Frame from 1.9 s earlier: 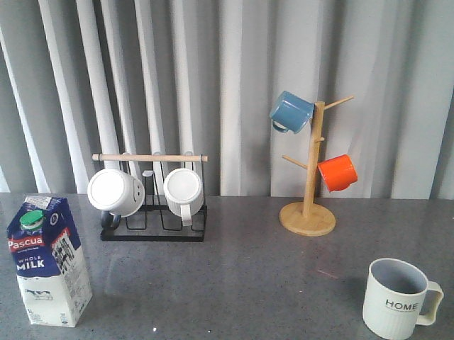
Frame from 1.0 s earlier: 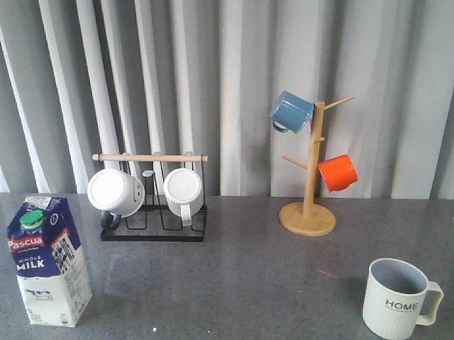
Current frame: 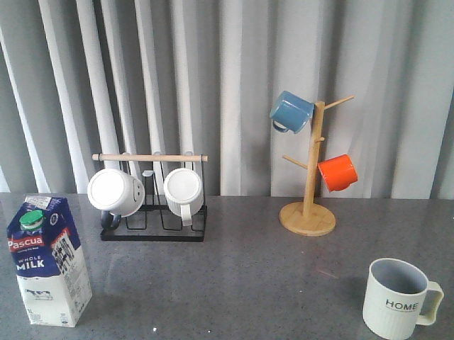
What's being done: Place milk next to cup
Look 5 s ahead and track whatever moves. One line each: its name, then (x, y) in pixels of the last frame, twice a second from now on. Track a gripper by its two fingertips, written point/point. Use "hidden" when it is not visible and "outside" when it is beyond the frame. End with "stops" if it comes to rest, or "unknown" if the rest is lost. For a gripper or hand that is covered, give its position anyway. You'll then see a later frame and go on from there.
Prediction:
white HOME mug: (398, 299) (398, 299) (398, 299) (398, 299) (398, 299) (398, 299) (398, 299) (398, 299) (402, 299) (311, 272) (274, 284)
robot's right gripper: outside outside outside (451, 218)/outside outside outside (453, 316)/outside (446, 310)/outside (444, 297)/(447, 297) (344, 265)/(346, 265) (273, 286)/(275, 286)

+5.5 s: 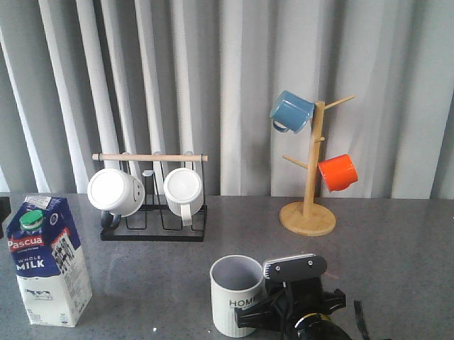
blue and white milk carton: (50, 262) (50, 262) (50, 262) (50, 262) (50, 262) (50, 262) (50, 262) (50, 262) (49, 262) (48, 263) (44, 255)
robot's left gripper: outside outside outside outside outside outside outside outside/(28, 173) (12, 216)/(59, 207) (30, 231)/(62, 225) (32, 230)/(57, 225)
robot's right gripper: (274, 287)/(277, 287) (261, 295)/(284, 291) (305, 280)/(331, 271) (430, 203)/outside outside outside stops

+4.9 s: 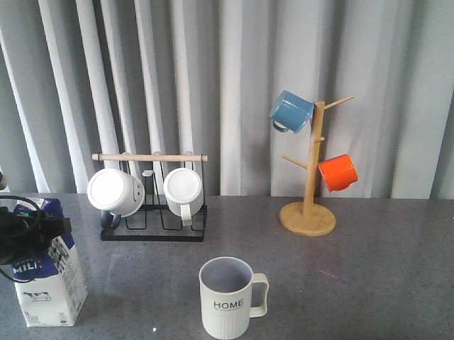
blue and white milk carton: (47, 263) (33, 219) (59, 213) (116, 247) (158, 265) (168, 268) stops
robot's left gripper: (34, 231)/(58, 227) (11, 188)/(38, 184) (43, 180)/(71, 175) (132, 219)/(156, 217) (150, 231)/(174, 228) (164, 236)/(188, 234) (165, 237)/(189, 235) (157, 240)/(198, 235) (137, 179)/(172, 173) (86, 96)/(86, 96) (111, 101)/(111, 101)

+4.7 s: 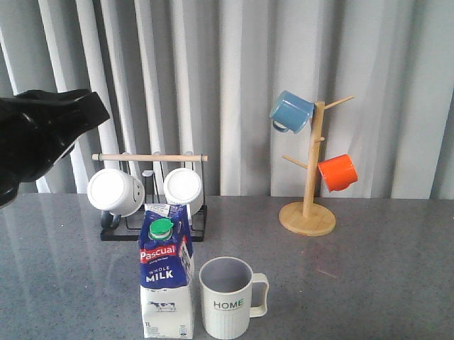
robot's left gripper: (86, 96)/(86, 96) (142, 106)/(142, 106) (98, 206)/(99, 206) outside outside outside outside stops

